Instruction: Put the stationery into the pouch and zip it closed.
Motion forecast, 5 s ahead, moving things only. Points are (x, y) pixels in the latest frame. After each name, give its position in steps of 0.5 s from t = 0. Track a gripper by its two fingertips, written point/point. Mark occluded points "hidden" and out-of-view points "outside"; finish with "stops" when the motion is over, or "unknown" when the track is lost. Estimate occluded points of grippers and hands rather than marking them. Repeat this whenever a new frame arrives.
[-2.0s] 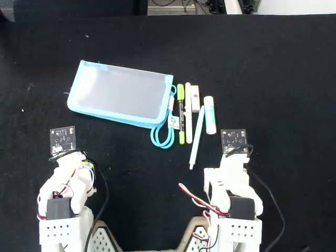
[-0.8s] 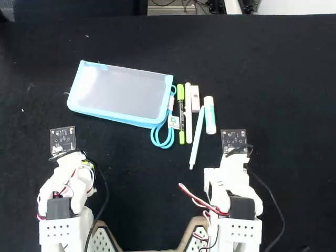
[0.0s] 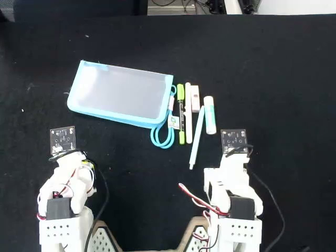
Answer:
left gripper: (75, 164)/(82, 163) (56, 138)/(63, 135) (58, 132)/(74, 131) (61, 126)/(85, 127) (63, 121)/(97, 122) (75, 124)/(109, 127) (75, 128)/(109, 131) (86, 121)/(119, 124) (91, 120)/(125, 124) (94, 107)/(127, 110) (96, 108)/(125, 110)
right gripper: (227, 164)/(233, 164) (227, 164)/(233, 164) (227, 164)/(233, 164) (227, 164)/(233, 164) (227, 164)/(233, 164) (227, 164)/(233, 164) (227, 164)/(233, 164) (227, 164)/(233, 164) (220, 163)/(227, 162) (207, 144)/(217, 142) (195, 118)/(215, 110)

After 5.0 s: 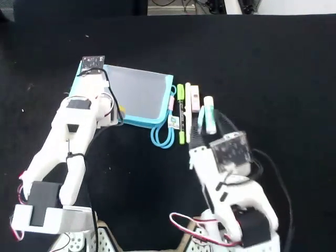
translucent zip pouch with blue trim: (121, 94) (121, 94) (121, 94) (121, 94) (121, 94) (121, 95) (122, 98) (127, 105) (130, 111) stops
left gripper: (96, 108)/(125, 110) (93, 110)/(121, 110) (91, 112)/(117, 110) (92, 117)/(116, 114) (93, 118)/(116, 110) (95, 116)/(120, 109) (95, 117)/(120, 110) (96, 118)/(120, 113) stops
right gripper: (195, 118)/(215, 110) (181, 115)/(201, 108) (169, 114)/(189, 107) (168, 115)/(187, 109) (167, 115)/(184, 110) (169, 106)/(178, 104) (174, 112)/(180, 110) (184, 132)/(192, 127) (189, 146)/(199, 140) (178, 141)/(189, 133) (183, 136)/(190, 131)

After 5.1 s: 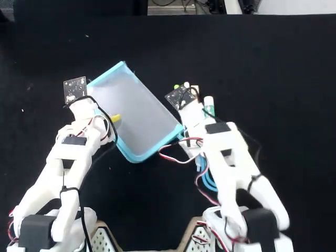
translucent zip pouch with blue trim: (133, 112) (136, 117) (139, 122) (139, 123) (139, 123) (137, 119) (134, 111) (130, 105) (130, 108) (122, 103) (124, 109)
left gripper: (98, 119)/(121, 115) (98, 119)/(121, 116) (98, 119)/(121, 116) (98, 119)/(121, 116) (98, 119)/(121, 116) (96, 120)/(120, 117) (88, 119)/(114, 116) (76, 117)/(105, 112) (74, 118)/(105, 112) (82, 115)/(112, 109) (91, 117)/(119, 117)
right gripper: (184, 135)/(191, 131) (182, 143)/(190, 138) (180, 150)/(190, 144) (178, 154)/(190, 147) (181, 154)/(189, 149) (182, 141)/(188, 137) (171, 113)/(178, 108) (150, 79)/(157, 71) (127, 66)/(137, 54) (118, 68)/(127, 59) (108, 85)/(116, 75)

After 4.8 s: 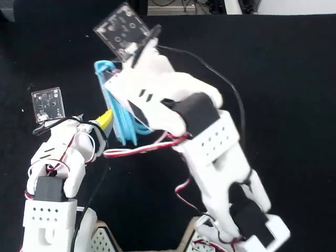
translucent zip pouch with blue trim: (121, 104) (130, 118) (135, 124) (136, 131) (136, 133) (136, 132) (136, 132) (135, 131) (135, 130) (136, 126) (132, 120)
left gripper: (82, 115)/(112, 109) (103, 120)/(129, 128) (72, 115)/(102, 114) (51, 111)/(85, 107) (64, 112)/(100, 117) (75, 110)/(111, 122) (81, 113)/(115, 130) (95, 118)/(120, 131) (108, 121)/(119, 125) (108, 118)/(116, 120) (101, 113)/(111, 117)
right gripper: (107, 74)/(116, 64) (110, 101)/(118, 92) (112, 112)/(120, 102) (114, 125)/(121, 115) (117, 137)/(122, 124) (118, 140)/(123, 126) (118, 140)/(122, 127) (120, 141)/(124, 128) (125, 139)/(129, 126) (129, 136)/(133, 122) (138, 122)/(143, 110)

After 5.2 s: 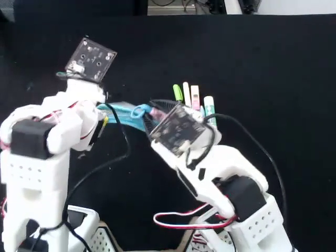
translucent zip pouch with blue trim: (129, 118) (124, 111) (119, 109) (121, 106) (119, 107) (118, 108) (117, 110) (116, 110) (114, 111) stops
left gripper: (97, 111)/(107, 117) (89, 103)/(98, 107) (79, 98)/(89, 100) (84, 90)/(94, 89) (81, 93)/(90, 93) (80, 99)/(89, 100) (81, 103)/(90, 105) (79, 103)/(87, 105) (75, 104)/(84, 106) stops
right gripper: (143, 114)/(150, 101) (145, 102)/(152, 89) (144, 92)/(152, 80) (150, 92)/(158, 81) (158, 93)/(165, 83) (159, 95)/(166, 84) (162, 99)/(172, 87) (172, 100)/(188, 87) (186, 99)/(207, 89) (200, 102)/(221, 97) (202, 100)/(219, 97)

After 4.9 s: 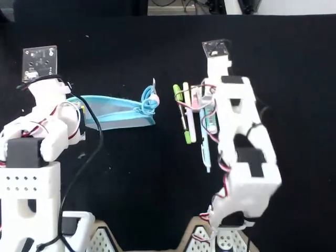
white and green glue stick: (211, 115) (212, 115) (213, 115) (229, 122) (235, 146) (231, 157) (236, 150) hidden (148, 121) (131, 119) (116, 112)
right gripper: (202, 100)/(220, 97) (203, 101)/(217, 99) (203, 103)/(215, 99) (219, 110)/(230, 105) (223, 134)/(234, 129) (219, 145)/(230, 139) (222, 139)/(234, 132) (215, 128)/(228, 119) (161, 121)/(177, 106) (123, 120)/(139, 102) (105, 116)/(118, 100)

